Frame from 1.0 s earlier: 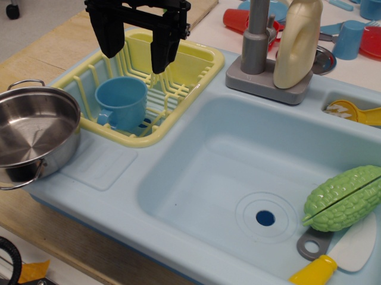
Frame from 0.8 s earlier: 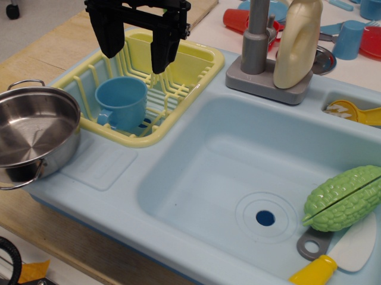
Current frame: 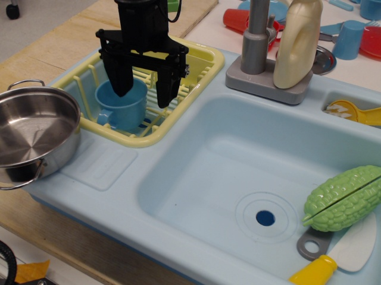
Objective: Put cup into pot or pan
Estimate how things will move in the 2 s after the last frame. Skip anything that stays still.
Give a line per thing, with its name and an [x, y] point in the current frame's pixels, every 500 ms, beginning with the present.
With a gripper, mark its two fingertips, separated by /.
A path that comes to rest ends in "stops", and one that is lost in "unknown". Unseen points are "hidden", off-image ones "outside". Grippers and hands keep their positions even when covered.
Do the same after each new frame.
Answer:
blue cup with handle: [121, 104] [123, 100] [118, 96] [83, 33] [43, 20]
black robot gripper: [121, 96]/[163, 107] [137, 107]/[154, 113] [135, 103]/[144, 107] [105, 46]/[114, 50] [70, 31]/[79, 36]

